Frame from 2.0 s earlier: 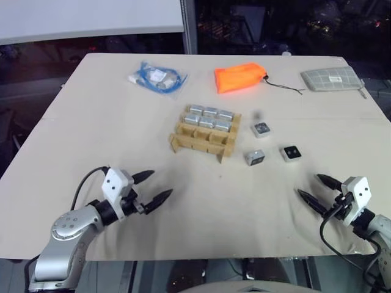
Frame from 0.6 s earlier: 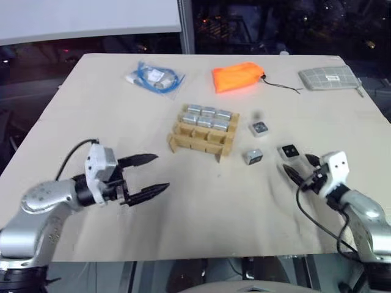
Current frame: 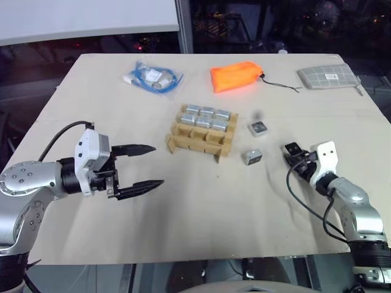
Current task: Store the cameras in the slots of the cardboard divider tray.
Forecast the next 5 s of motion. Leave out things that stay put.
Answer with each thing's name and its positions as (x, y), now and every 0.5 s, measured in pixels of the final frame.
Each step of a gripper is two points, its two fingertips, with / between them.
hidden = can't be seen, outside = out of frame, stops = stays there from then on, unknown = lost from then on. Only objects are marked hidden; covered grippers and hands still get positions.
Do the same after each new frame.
small silver cube camera: (292, 150) (249, 153) (206, 156) (205, 160) (206, 159) (207, 157) (202, 150) (184, 127) (186, 124) (185, 126) (183, 127)
left gripper: (156, 148)/(164, 181) (181, 151)/(187, 170) (206, 153)/(210, 159) (205, 156)/(209, 159) (202, 158)/(206, 160) (200, 157)/(204, 159) (197, 150)/(200, 153) (183, 124)/(191, 130) (186, 119)/(195, 129) (183, 118)/(190, 133) (173, 116)/(179, 135)
right gripper: (301, 150)/(284, 155) (253, 146)/(245, 162) (205, 143)/(206, 169) (205, 147)/(205, 171) (206, 146)/(206, 170) (213, 146)/(213, 171) (244, 152)/(238, 180) (297, 155)/(288, 182) (313, 161)/(302, 188) (310, 160)/(297, 186) (298, 157)/(282, 178)

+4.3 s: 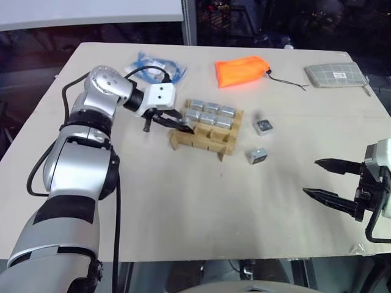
small silver cube camera: (257, 156) (255, 155) (253, 155) (252, 154) (251, 152) (251, 152) (246, 148) (233, 147) (220, 146) (215, 142) (214, 142)
small silver cube camera: (263, 126) (261, 126) (258, 125) (257, 125) (256, 125) stops
left gripper: (186, 120)/(194, 132) (177, 117)/(183, 134) (167, 114)/(172, 136) (161, 119)/(167, 145) (165, 132)/(174, 158) (168, 133)/(176, 160) (182, 131)/(189, 157) (195, 134)/(200, 161) (209, 137)/(211, 164) (217, 138)/(218, 153) (217, 138)/(219, 148)
right gripper: (314, 162)/(302, 189) (303, 158)/(288, 181) (292, 155)/(274, 173) (277, 153)/(256, 166) (262, 152)/(241, 162) (259, 150)/(241, 157) (252, 142)/(235, 152) (236, 139)/(222, 153) (221, 136)/(209, 153) (216, 133)/(205, 151) (216, 132)/(204, 151)

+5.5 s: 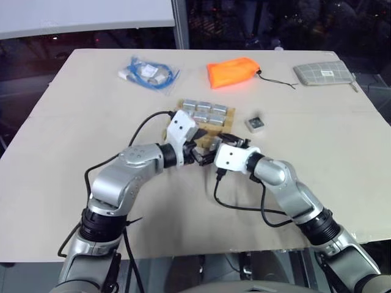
small silver cube camera: (216, 143) (217, 143) (217, 142) (214, 138) (204, 124) (199, 119) (203, 127) (202, 129) (199, 130) stops
left gripper: (208, 131)/(220, 153) (214, 135)/(222, 148) (217, 136)/(222, 146) (216, 132)/(222, 139) (206, 118)/(214, 128) (200, 113)/(207, 126) (201, 120)/(206, 133) (204, 103)/(205, 123) (190, 106)/(192, 135) (178, 124)/(187, 151) (186, 124)/(199, 145)
right gripper: (218, 134)/(206, 153) (218, 133)/(206, 152) (218, 133)/(207, 151) (227, 131)/(215, 155) (259, 124)/(243, 150) (282, 125)/(265, 152) (281, 130)/(265, 157) (283, 128)/(265, 149) (277, 126)/(258, 139) (269, 121)/(253, 129) (259, 118)/(246, 130)

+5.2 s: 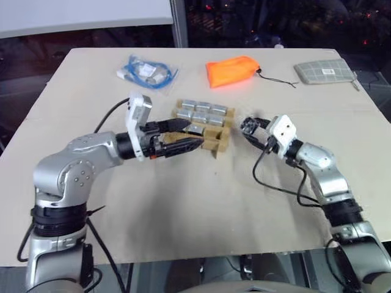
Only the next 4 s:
small silver cube camera: (249, 126) (213, 128) (212, 127) (214, 128) (219, 126) (222, 126) (220, 129) (219, 131) (218, 132)
left gripper: (191, 123)/(205, 140) (209, 127)/(217, 137) (208, 126)/(216, 132) (212, 123)/(218, 128) (218, 120)/(224, 129) (223, 119)/(227, 131) (218, 107)/(222, 125) (213, 96)/(216, 119) (210, 101)/(211, 127)
right gripper: (254, 118)/(243, 133) (214, 115)/(211, 140) (212, 112)/(209, 138) (224, 115)/(218, 142) (252, 119)/(243, 148) (275, 121)/(263, 152) (277, 121)/(263, 151) (278, 120)/(264, 150) (279, 119)/(263, 148)

